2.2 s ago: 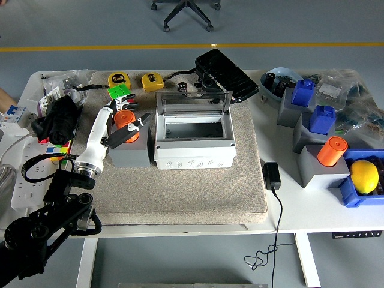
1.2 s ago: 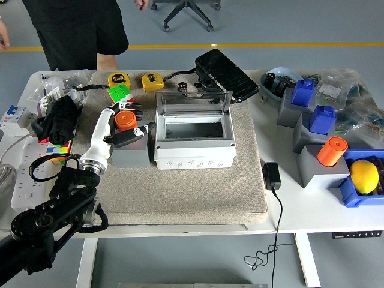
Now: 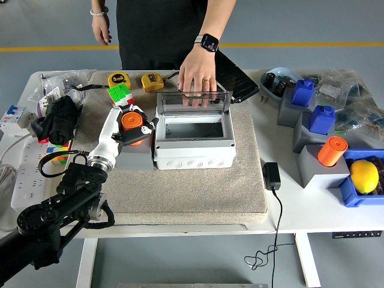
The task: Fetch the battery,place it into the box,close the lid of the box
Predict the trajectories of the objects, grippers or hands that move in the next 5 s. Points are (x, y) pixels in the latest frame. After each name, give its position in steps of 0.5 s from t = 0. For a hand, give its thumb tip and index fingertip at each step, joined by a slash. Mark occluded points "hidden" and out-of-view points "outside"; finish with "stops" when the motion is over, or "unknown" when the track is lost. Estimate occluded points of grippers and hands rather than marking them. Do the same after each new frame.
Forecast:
orange cylindrical battery: (133, 128) (151, 105) (198, 124) (204, 125) (205, 127) (208, 126) (202, 132) (197, 138) stops
white plastic box: (195, 137) (195, 137) (195, 137) (195, 137) (195, 138) (196, 142) (196, 144) stops
five-fingered robot hand: (158, 119)/(146, 119) (182, 109)/(170, 97) (218, 139)/(214, 110) (232, 144)/(224, 112) (241, 144)/(228, 113) (245, 143)/(232, 116) (245, 144)/(234, 118) (246, 137)/(236, 113) (246, 101)/(234, 76) (234, 136)/(225, 112) (235, 157)/(228, 132)
human hand with bracelet on the left: (109, 41)/(106, 45) (119, 44)/(116, 49) (114, 46)/(112, 50) stops
human hand with smartwatch on the right: (181, 89)/(185, 106) (182, 91)/(185, 107) (182, 91)/(186, 104) (182, 91)/(186, 104) (183, 91)/(186, 105) (184, 94)/(188, 109) (184, 95)/(188, 111) (184, 96)/(187, 113) stops

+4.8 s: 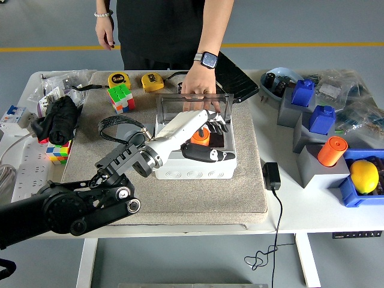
orange cylindrical battery: (200, 140) (199, 140) (184, 141) (182, 140) (183, 139) (187, 140) (196, 142) (202, 143) stops
five-fingered robot hand: (235, 156)/(227, 131) (236, 159)/(229, 134) (220, 151)/(213, 127) (209, 143)/(201, 118) (203, 141)/(194, 117) (210, 152)/(202, 129) (230, 151)/(222, 126) (241, 127)/(233, 96) (228, 95)/(218, 59) (220, 104)/(203, 80) (216, 119)/(202, 98)

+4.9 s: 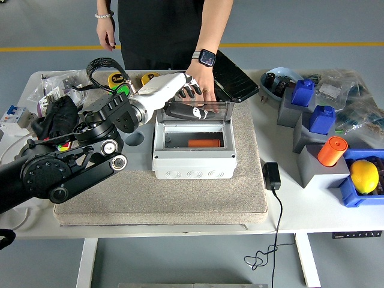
transparent hinged box lid: (195, 112) (194, 128) (194, 135) stops
five-fingered robot hand: (215, 115)/(201, 94) (219, 135)/(206, 115) (226, 120)/(213, 102) (159, 68)/(153, 62) (104, 57)/(104, 56) (88, 55)/(84, 53) (85, 54)/(81, 53) (82, 51)/(78, 50) (87, 51)/(83, 50) (91, 53)/(88, 52) (92, 53)/(89, 52)
human hand with bracelet on the left: (113, 46)/(112, 50) (114, 47)/(112, 51) (117, 39)/(115, 43) outside outside outside outside outside outside outside outside
human hand with smartwatch on the right: (181, 96)/(185, 112) (181, 97)/(185, 111) (181, 95)/(185, 111) (102, 43)/(106, 60) outside outside outside outside outside outside outside

